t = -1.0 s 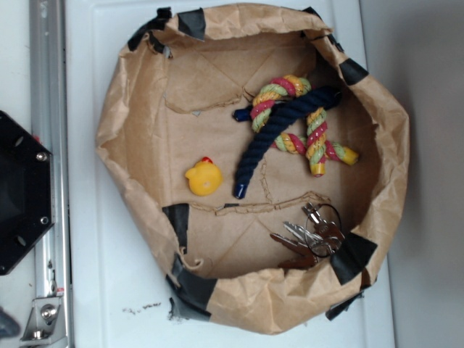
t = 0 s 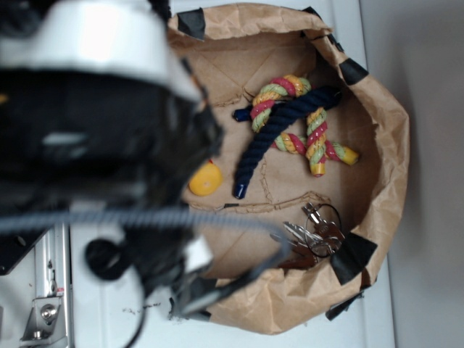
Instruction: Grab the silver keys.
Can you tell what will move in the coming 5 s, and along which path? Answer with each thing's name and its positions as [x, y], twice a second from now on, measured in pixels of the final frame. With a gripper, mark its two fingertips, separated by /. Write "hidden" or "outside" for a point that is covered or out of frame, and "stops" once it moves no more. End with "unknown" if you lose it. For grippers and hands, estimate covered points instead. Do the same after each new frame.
robot's right gripper: [127, 149]/[164, 250] [155, 141]/[215, 206] [195, 133]/[252, 186] [195, 133]/[252, 186] [222, 148]/[276, 194] [264, 180]/[318, 222] [270, 195]/[327, 233] [284, 206]/[342, 243] [282, 222]/[337, 258] [291, 237]/[320, 257] [298, 235]/[313, 245]

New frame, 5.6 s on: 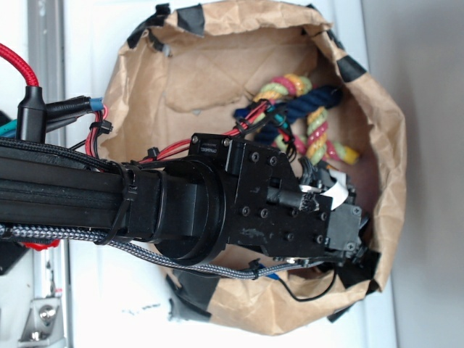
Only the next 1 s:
robot's right gripper: [297, 234]/[312, 244] [260, 172]/[278, 185] [210, 138]/[226, 157]

